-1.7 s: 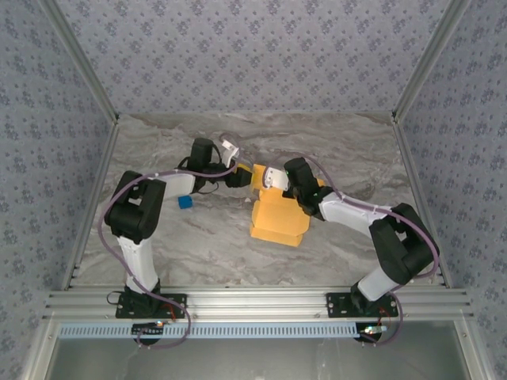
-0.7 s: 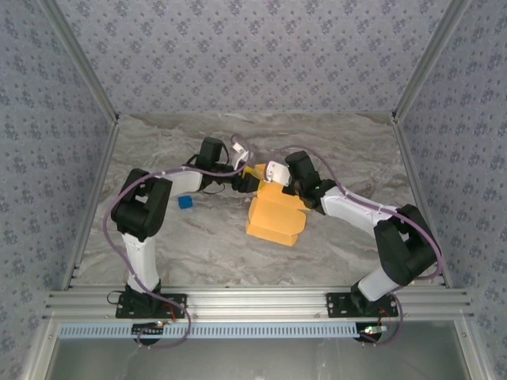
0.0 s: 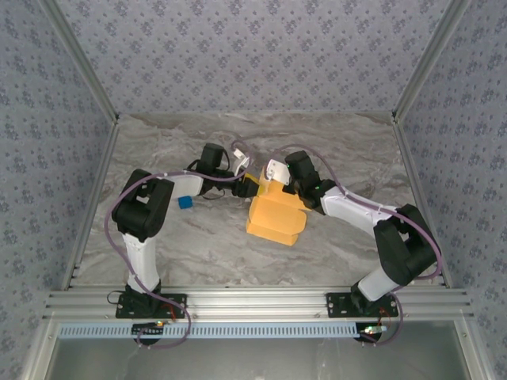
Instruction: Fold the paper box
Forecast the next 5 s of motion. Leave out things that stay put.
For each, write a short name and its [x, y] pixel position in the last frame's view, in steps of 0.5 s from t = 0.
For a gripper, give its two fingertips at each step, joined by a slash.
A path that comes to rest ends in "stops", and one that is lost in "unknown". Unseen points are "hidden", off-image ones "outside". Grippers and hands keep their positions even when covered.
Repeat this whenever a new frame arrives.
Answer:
robot's left gripper: [259, 184]/[264, 189] [258, 179]/[263, 183] [258, 181]/[263, 185] [256, 184]/[262, 189] [257, 182]/[262, 186] [257, 179]/[262, 183] [255, 180]/[260, 185] [253, 178]/[260, 183] [255, 176]/[263, 181] [254, 175]/[262, 178] [254, 173]/[263, 176]
robot's right gripper: [290, 169]/[291, 169] [289, 169]/[289, 169] [286, 168]/[286, 168] [287, 169]/[287, 169] [287, 170]/[287, 169] [284, 169]/[284, 169] stops

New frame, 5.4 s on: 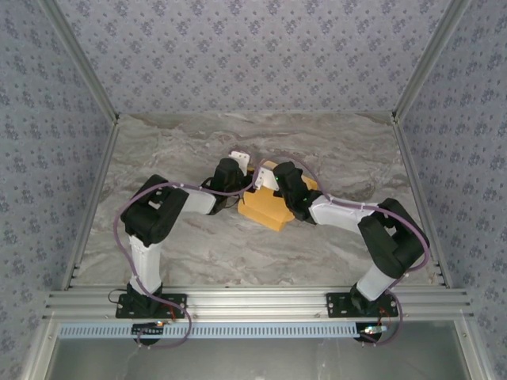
robot's left gripper: [254, 170]/[262, 172] [259, 175]/[263, 176] [254, 179]/[261, 182] [251, 178]/[262, 184] [255, 169]/[263, 173] [257, 170]/[263, 173] [257, 170]/[262, 172] [257, 171]/[259, 171] stops

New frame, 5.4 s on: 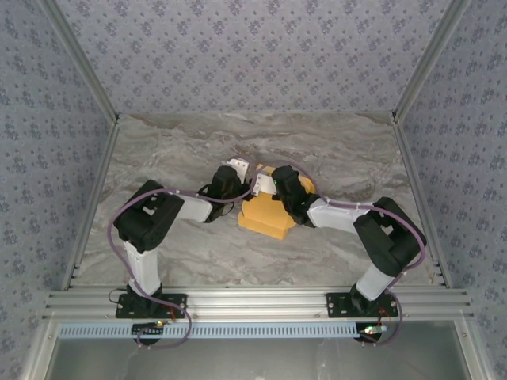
robot's left gripper: [246, 176]/[259, 180] [250, 174]/[258, 177] [253, 173]/[258, 175] [254, 174]/[258, 174] [256, 171]/[261, 171] [257, 172]/[260, 172] [257, 172]/[259, 172] [260, 174]/[262, 174] [257, 175]/[257, 175] stops
robot's right gripper: [279, 172]/[279, 172] [280, 172]/[280, 171] [280, 171]/[280, 171] [279, 171]/[279, 171] [281, 170]/[281, 170] [280, 171]/[280, 170] [279, 172]/[279, 171] [281, 172]/[281, 172] [279, 177]/[283, 169] [269, 178]/[279, 164] [267, 160]/[279, 151]

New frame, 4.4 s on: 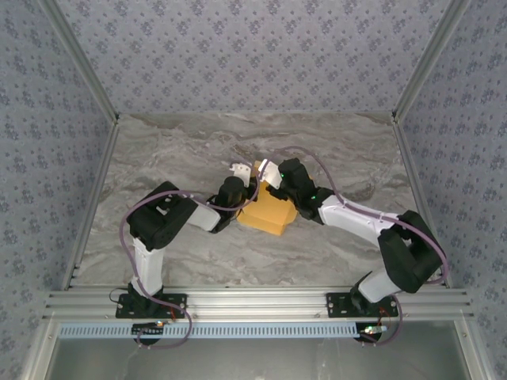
yellow paper box: [270, 198] [271, 201] [273, 204] [273, 204] [273, 205] [272, 205] [266, 203] [257, 199] stops
robot's left gripper: [255, 174]/[255, 174] [254, 177]/[255, 177] [256, 179]/[257, 179] [256, 179]/[257, 179] [256, 179]/[258, 180] [256, 179]/[257, 180] [245, 179]/[246, 179] [236, 177]/[236, 177] stops
robot's right gripper: [272, 180]/[281, 167] [269, 162]/[282, 152] [258, 161]/[270, 155] [260, 168]/[270, 164] [258, 167]/[268, 164] [260, 167]/[270, 164] [278, 155]/[291, 151] [270, 179]/[287, 176] [267, 177]/[284, 177] [268, 173]/[280, 174] [269, 170]/[279, 173]

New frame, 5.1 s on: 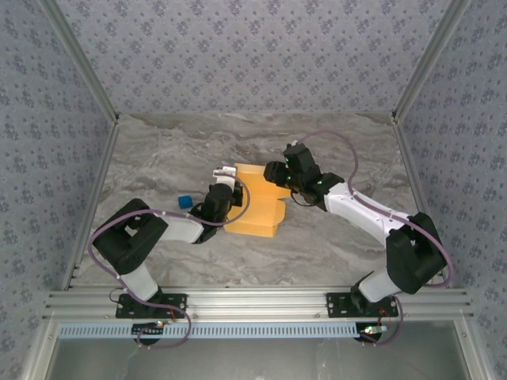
yellow paper box: [257, 199] [257, 199] [256, 197] [256, 197] [255, 198] [253, 199] [252, 196] [249, 193] stops
robot's left gripper: [234, 178]/[235, 178] [233, 178]/[233, 178] [232, 177]/[232, 177] [232, 177]/[232, 177] [232, 177]/[232, 177] [232, 178]/[232, 178] [229, 176]/[230, 176] [225, 173]/[225, 173] stops
robot's right gripper: [269, 170]/[281, 173] [270, 191]/[289, 191] [272, 196]/[291, 197] [269, 188]/[286, 190] [264, 191]/[275, 191] [263, 196]/[275, 195] [273, 195]/[289, 189] [293, 179]/[304, 174] [280, 181]/[287, 175] [274, 177]/[280, 172] [269, 176]/[276, 170]

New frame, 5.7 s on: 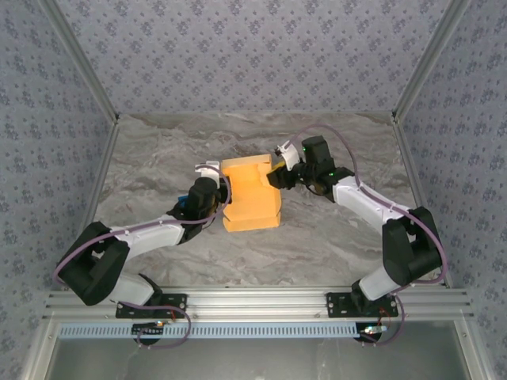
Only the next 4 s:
yellow paper box: [250, 192] [252, 192] [253, 192] [255, 192] [252, 194] [249, 196] [249, 200] [255, 209] [256, 215]
robot's left gripper: [226, 176]/[226, 176] [227, 177]/[227, 177] [228, 176]/[228, 176] [229, 177]/[229, 177] [226, 177]/[226, 177] [226, 176]/[226, 176] [231, 182]/[231, 182] [247, 189]/[247, 189] [248, 190]/[248, 190]
robot's right gripper: [267, 175]/[274, 169] [270, 171]/[276, 168] [275, 167]/[279, 166] [278, 168]/[282, 167] [273, 171]/[282, 168] [260, 176]/[280, 170] [263, 174]/[284, 165] [273, 179]/[288, 176] [268, 189]/[279, 186]

